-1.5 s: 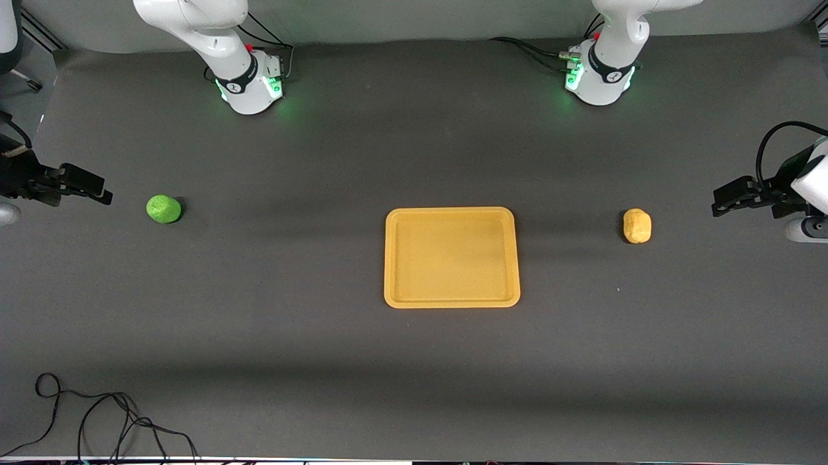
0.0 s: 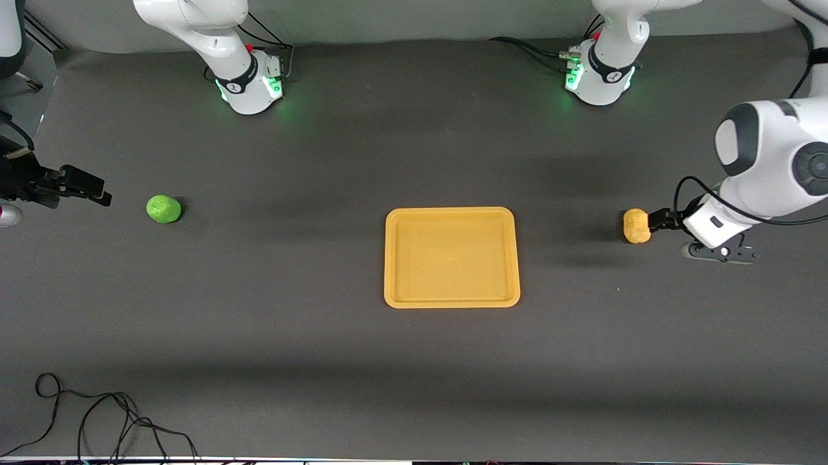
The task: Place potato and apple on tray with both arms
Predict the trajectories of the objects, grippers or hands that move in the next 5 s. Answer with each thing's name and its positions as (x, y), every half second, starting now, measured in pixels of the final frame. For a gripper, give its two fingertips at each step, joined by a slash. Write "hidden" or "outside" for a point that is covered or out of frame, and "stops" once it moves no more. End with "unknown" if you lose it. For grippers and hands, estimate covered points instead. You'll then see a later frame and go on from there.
yellow potato: (637, 226) (637, 226) (637, 227) (638, 227) (584, 239) (508, 248) (492, 250) stops
green apple: (163, 208) (163, 208) (163, 208) (163, 208) (163, 208) (163, 208) (157, 212) (148, 218) (140, 224) (188, 238) (251, 256)
robot's left gripper: (652, 228)/(692, 232) (638, 222)/(672, 227) (627, 223)/(659, 229) (629, 229)/(649, 233) (578, 246)/(599, 246) (484, 251)/(504, 249) (480, 253)/(501, 251) (486, 255)/(512, 252) (521, 267)/(558, 261) (613, 256)/(658, 254) (681, 214)/(732, 213)
robot's right gripper: (59, 203)/(107, 202) (56, 209)/(104, 206) (9, 190)/(55, 187) (49, 153)/(90, 149) (77, 175)/(113, 173) (109, 195)/(142, 196) (130, 201)/(162, 201) (144, 207)/(175, 207) (139, 219)/(164, 219) (72, 231)/(107, 227) (215, 255)/(250, 253)

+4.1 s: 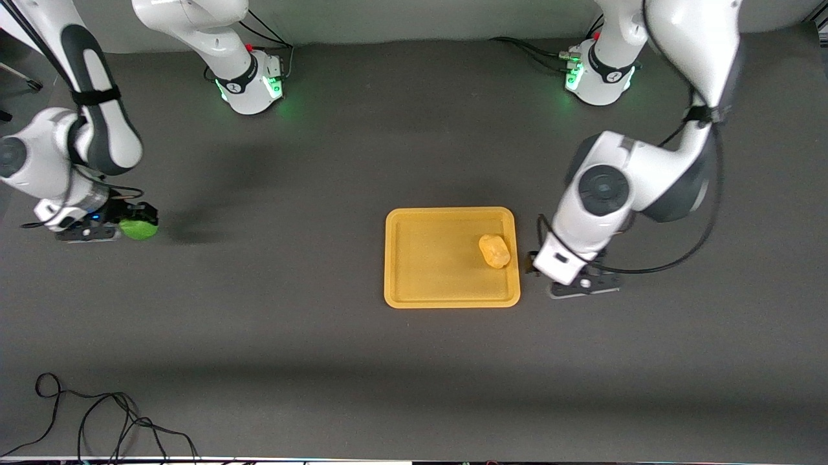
green apple: (138, 225) (201, 242) (269, 257) (424, 237) (444, 256) (443, 265) stops
robot's left gripper: (538, 272)/(578, 265) (636, 248)/(683, 246) (687, 210)/(738, 209) (695, 195)/(748, 194) (697, 185)/(752, 188) (698, 189)/(752, 193) stops
robot's right gripper: (127, 223)/(153, 222) (79, 237)/(116, 232) (259, 254)/(294, 255) (422, 223)/(453, 229) (430, 256)/(456, 262) (428, 260)/(458, 267) (419, 229)/(458, 239) (314, 218)/(361, 227) (157, 219)/(204, 224) (80, 202)/(129, 204) (52, 203)/(101, 205)

